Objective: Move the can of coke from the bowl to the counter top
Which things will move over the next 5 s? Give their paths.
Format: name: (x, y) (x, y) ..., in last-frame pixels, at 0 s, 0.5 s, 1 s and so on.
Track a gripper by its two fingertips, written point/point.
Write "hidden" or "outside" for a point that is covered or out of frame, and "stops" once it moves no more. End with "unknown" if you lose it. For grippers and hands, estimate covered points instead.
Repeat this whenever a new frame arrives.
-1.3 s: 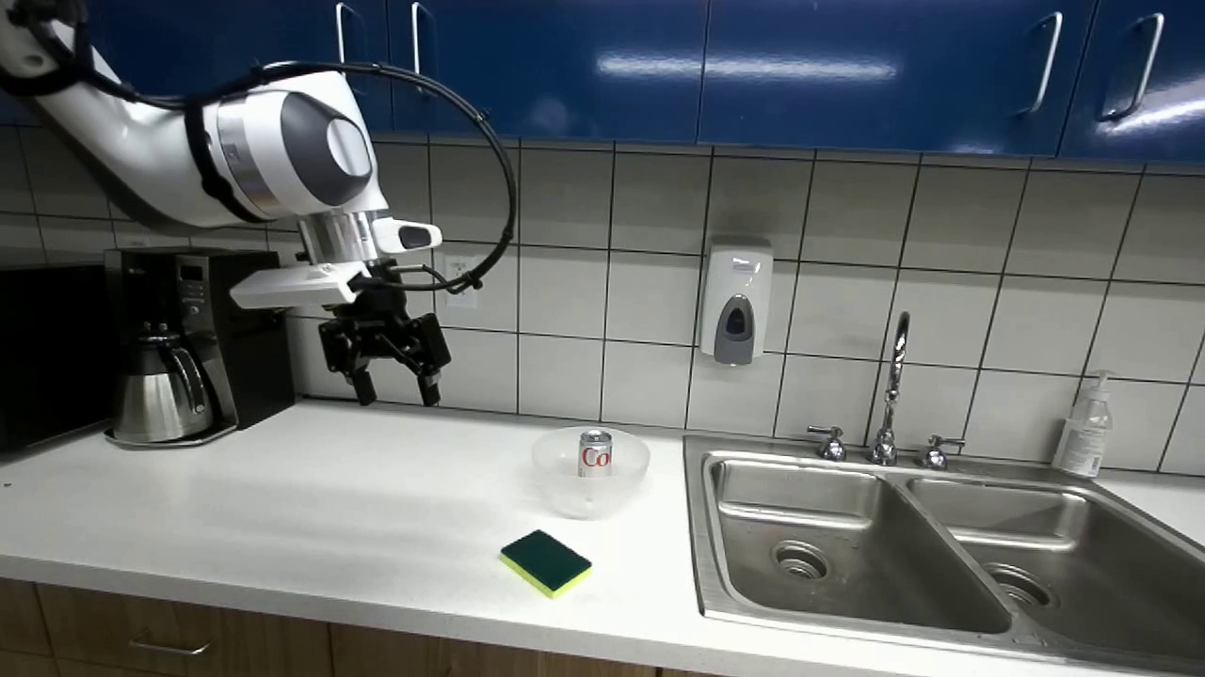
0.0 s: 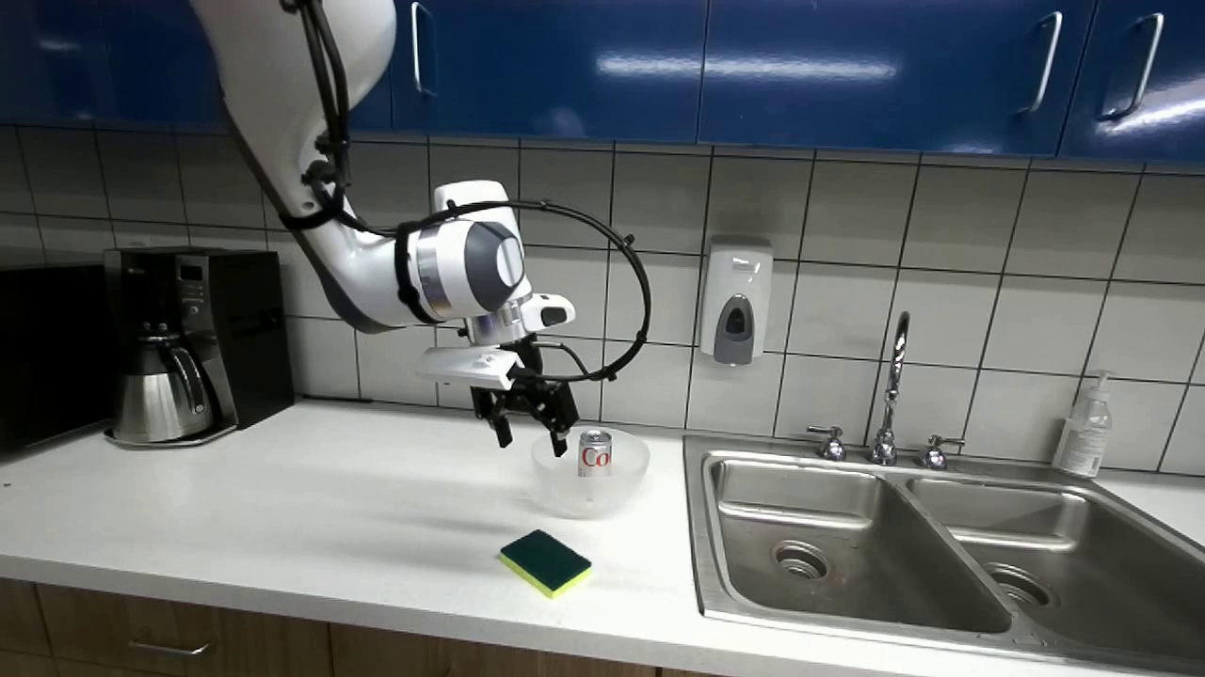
silver Diet Coke can: (595, 464) (595, 464) (595, 464) (595, 464) (595, 464) (595, 464) (596, 464) (599, 463) (599, 458) (590, 440) (574, 416)
gripper: (560, 453)/(507, 447) (564, 456)/(515, 450) (586, 452)/(539, 445) (613, 465)/(566, 456) (604, 463)/(560, 455) (617, 460)/(573, 452) (618, 461)/(589, 456) (621, 462)/(592, 457) (621, 458)/(593, 453) (610, 444)/(581, 440) (595, 413)/(567, 409)

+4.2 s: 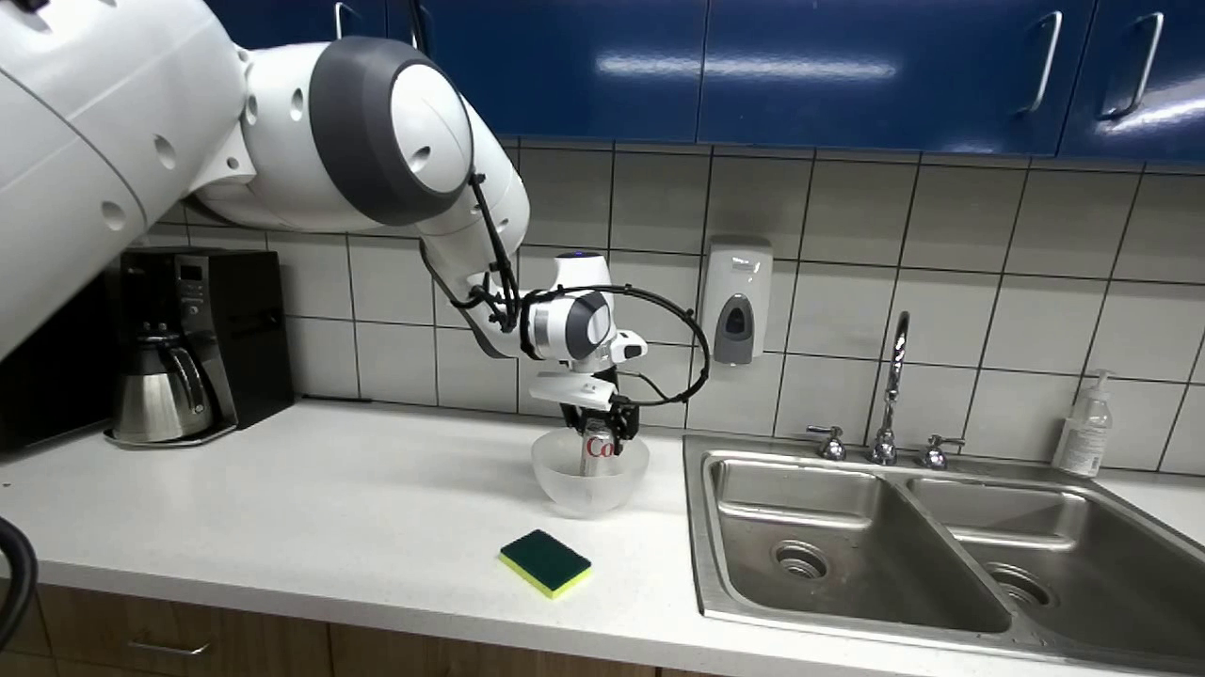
silver Diet Coke can: (599, 455) (583, 430) (568, 407) (549, 391) (514, 398) (479, 407) (449, 426) (434, 455) (433, 478) (431, 491) (429, 498)
gripper: (619, 454)/(591, 450) (602, 433)/(574, 429) (594, 399)/(565, 395) (571, 388)/(542, 384) (536, 396)/(506, 391) (500, 404)/(468, 400) (470, 420)/(436, 418) (456, 446)/(421, 448) (454, 465)/(418, 468) (454, 478)/(417, 482) (461, 478)/(408, 484)

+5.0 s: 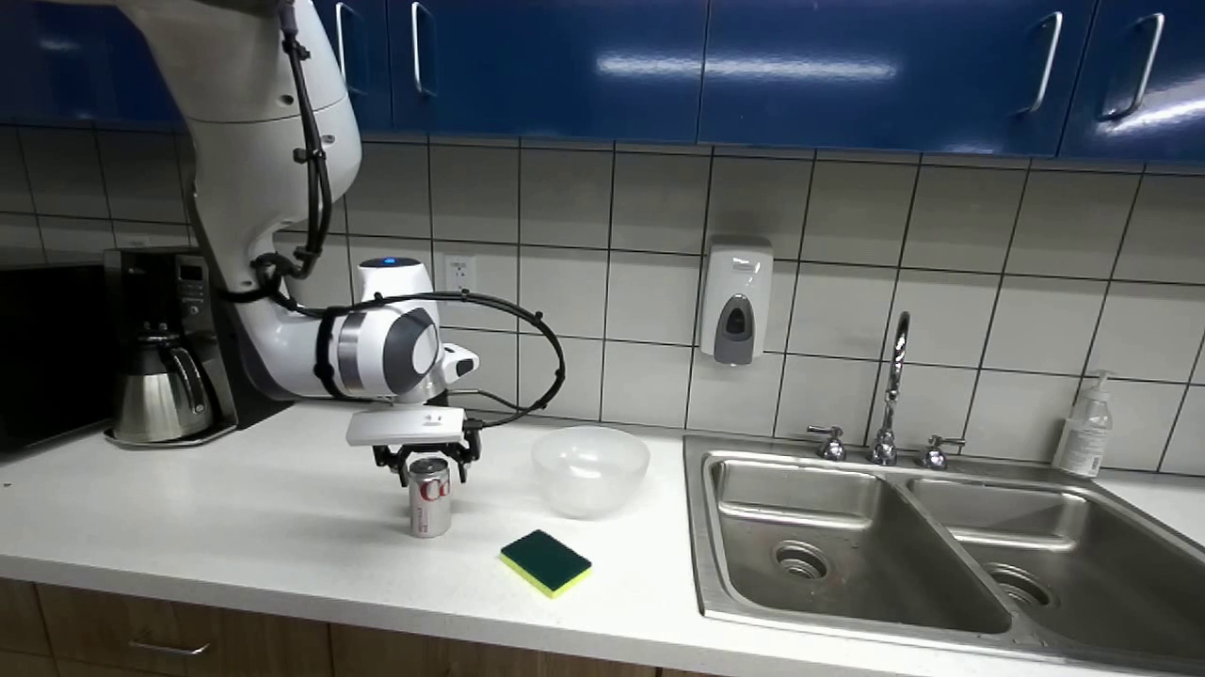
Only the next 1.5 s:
gripper: (461, 478)/(408, 484) (466, 455)/(408, 461) (450, 432)/(390, 432) (432, 423)/(368, 417)

